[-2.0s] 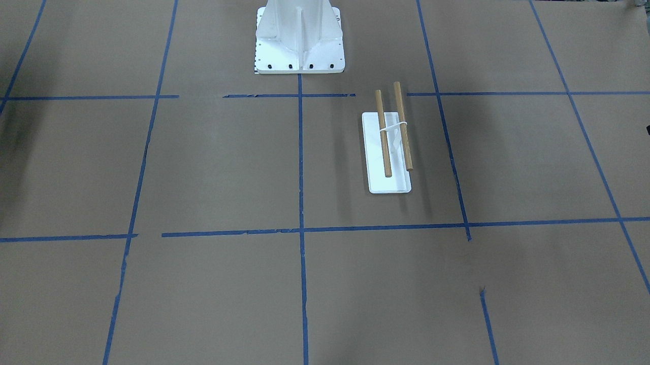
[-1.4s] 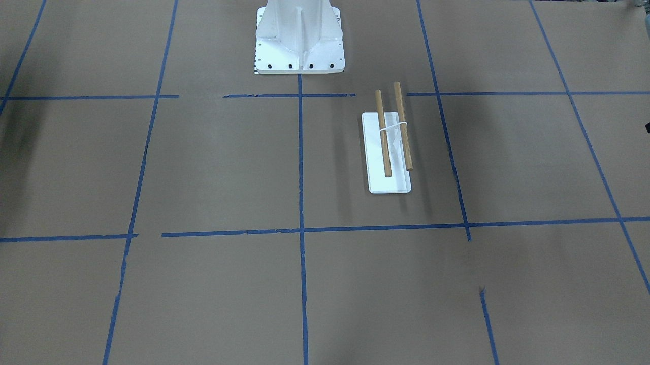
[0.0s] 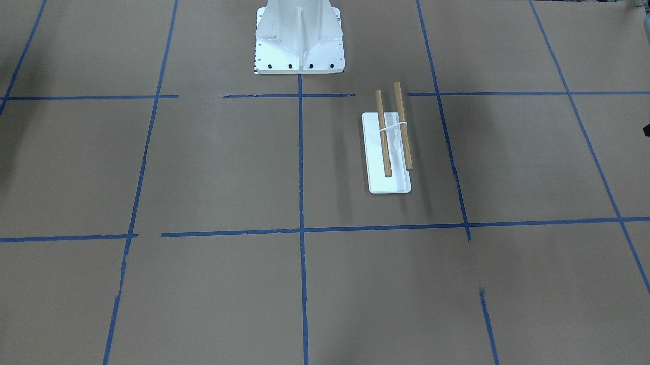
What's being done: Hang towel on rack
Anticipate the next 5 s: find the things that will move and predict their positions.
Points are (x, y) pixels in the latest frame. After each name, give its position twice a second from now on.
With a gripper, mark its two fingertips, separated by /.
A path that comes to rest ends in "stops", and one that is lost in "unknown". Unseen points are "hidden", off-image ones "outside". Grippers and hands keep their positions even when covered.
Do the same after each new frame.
purple towel: hidden hidden hidden hidden hidden (81, 154) (206, 143) (263, 136) (292, 131) (310, 129) (311, 131)
robot's left gripper: outside/(644, 133) outside/(644, 133) outside/(644, 133) outside/(644, 133) outside/(635, 130) outside/(614, 127) (517, 144)/(485, 128) (423, 130)/(393, 119) (370, 115)/(343, 114) (348, 124)/(320, 129) (337, 131)/(308, 138)
robot's right gripper: outside outside outside outside outside (37, 114)/(36, 114) (186, 95)/(185, 95) (255, 75)/(254, 76) (295, 68)/(293, 69) (309, 62)/(308, 63) (311, 63)/(310, 64)

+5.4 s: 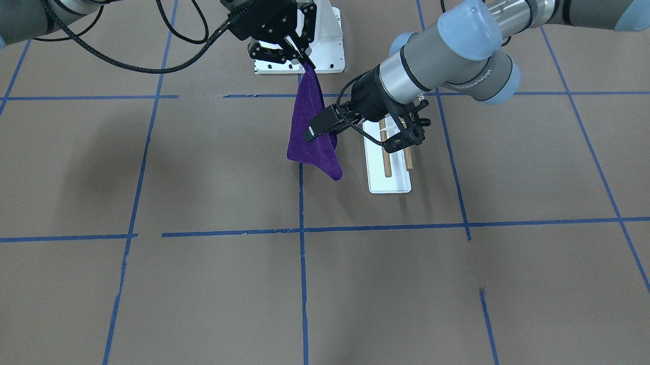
purple towel: (313, 133) (313, 136) (316, 140) (323, 146) (339, 147) (378, 135) (401, 130) (396, 133) (392, 137) stops
robot's left gripper: (333, 131)/(306, 137) (331, 129)/(305, 136) (318, 127)/(304, 131) (313, 127)/(312, 127) (343, 116)/(342, 116) (398, 103)/(398, 103) (449, 111)/(448, 111) (461, 125)/(455, 125) (482, 133)/(461, 134) (524, 145)/(497, 139) (641, 158)/(603, 145)
robot's right gripper: (311, 68)/(309, 69) (310, 75)/(309, 76) (311, 76)/(310, 77) (307, 80)/(305, 82) (265, 93)/(231, 111) (216, 108)/(176, 124) (190, 120)/(148, 133) (178, 126)/(136, 138) (136, 148)/(94, 153) (38, 174)/outside outside

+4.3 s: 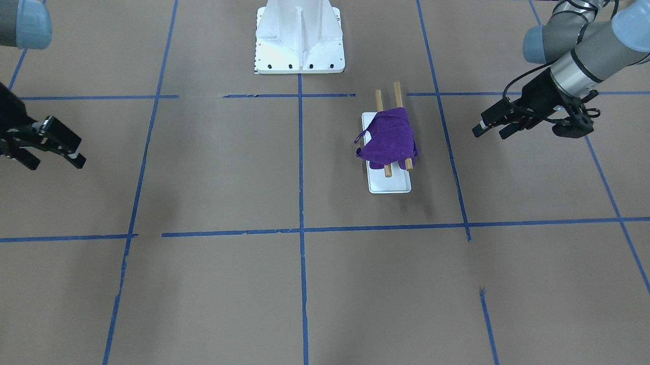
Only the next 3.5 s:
robot's left gripper: (498, 137)/(474, 134) (585, 155)/(552, 144) outside/(642, 141) outside outside outside outside outside
robot's right gripper: (83, 165)/(40, 167) outside outside outside outside outside stops

